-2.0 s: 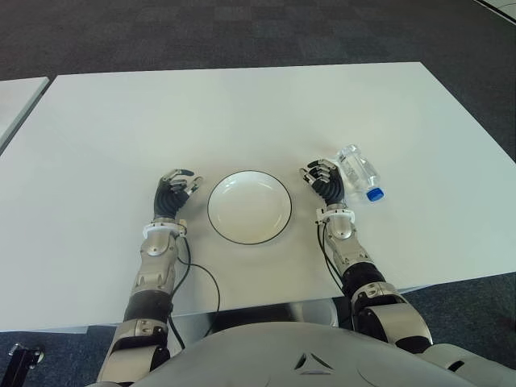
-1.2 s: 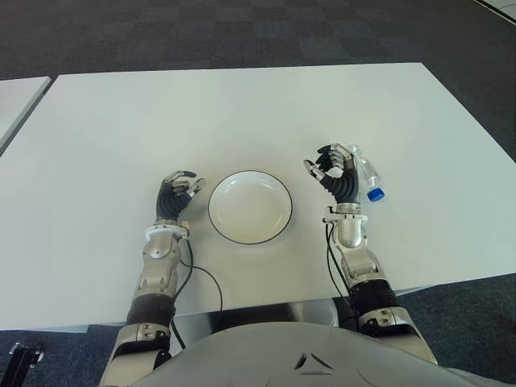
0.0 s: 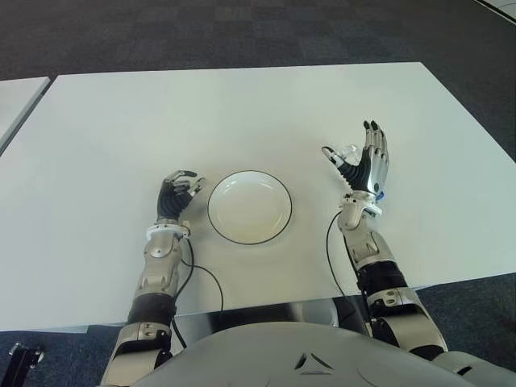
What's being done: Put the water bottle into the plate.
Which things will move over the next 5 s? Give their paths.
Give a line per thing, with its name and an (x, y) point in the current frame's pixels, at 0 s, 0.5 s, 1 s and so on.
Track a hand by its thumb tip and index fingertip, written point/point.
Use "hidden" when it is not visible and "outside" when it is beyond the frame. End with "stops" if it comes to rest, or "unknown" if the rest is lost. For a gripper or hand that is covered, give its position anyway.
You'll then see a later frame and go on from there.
clear water bottle with blue cap: (360, 172) (360, 172) (360, 171) (359, 169) (358, 168) (356, 168) (361, 167) (363, 164) (360, 161) (355, 158) (344, 153)
right robot hand: (322, 148)/(365, 122) (325, 140)/(363, 123) (325, 142)/(359, 130) (323, 149)/(356, 137) (323, 156)/(356, 141) (322, 163)/(356, 144) (327, 164)/(363, 143) (329, 161)/(367, 141) (326, 156)/(364, 138) (321, 152)/(359, 134) (311, 147)/(350, 128)

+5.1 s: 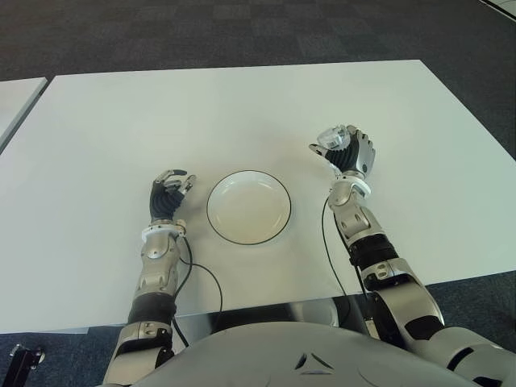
clear water bottle with blue cap: (343, 152) (314, 144) (281, 154) (260, 179) (256, 199) (263, 208) (265, 210) stops
white plate with dark rim: (250, 207) (250, 207) (250, 207) (250, 207) (253, 208) (261, 211) stops
right robot hand: (310, 146)/(349, 127) (281, 145)/(317, 115) (253, 168)/(276, 128) (239, 201)/(245, 157) (239, 226)/(234, 183) (247, 240)/(234, 199) (250, 244)/(229, 200) (247, 243)/(228, 198) (236, 236)/(228, 194) (227, 224)/(225, 181) (228, 210)/(231, 157)

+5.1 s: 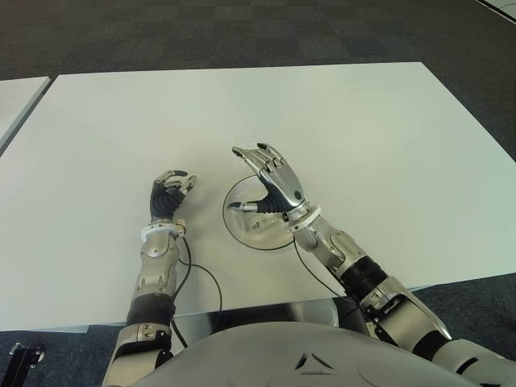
right robot hand: (228, 206)/(233, 149) (240, 198)/(254, 133) (252, 190)/(276, 117) (270, 178)/(300, 117) (290, 165)/(326, 121) (306, 155)/(346, 126) (309, 158)/(342, 135) (314, 159)/(339, 143) (314, 165)/(333, 150) (313, 169)/(328, 155) (312, 168)/(326, 155)

